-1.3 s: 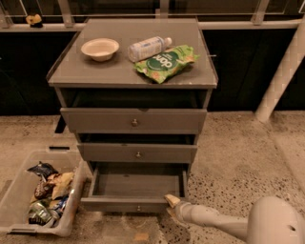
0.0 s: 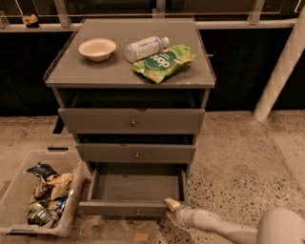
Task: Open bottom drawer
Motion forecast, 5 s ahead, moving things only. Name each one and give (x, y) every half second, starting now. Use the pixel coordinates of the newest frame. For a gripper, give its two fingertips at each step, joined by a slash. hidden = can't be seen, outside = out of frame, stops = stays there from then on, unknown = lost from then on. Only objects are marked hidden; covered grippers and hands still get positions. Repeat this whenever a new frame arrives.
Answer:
gray drawer with metal knob: (137, 189) (137, 189) (137, 190) (138, 190) (138, 191) (137, 192) (137, 192) (137, 193) (137, 195) stops
robot gripper: (165, 200)/(167, 213) (166, 200)/(167, 213) (165, 200)/(167, 213) (166, 201)/(168, 214) (166, 202)/(168, 215) (167, 204)/(168, 217) (167, 205)/(168, 219) (167, 207)/(168, 220) (168, 210)/(169, 223) (168, 212)/(170, 225) (168, 213)/(170, 226)

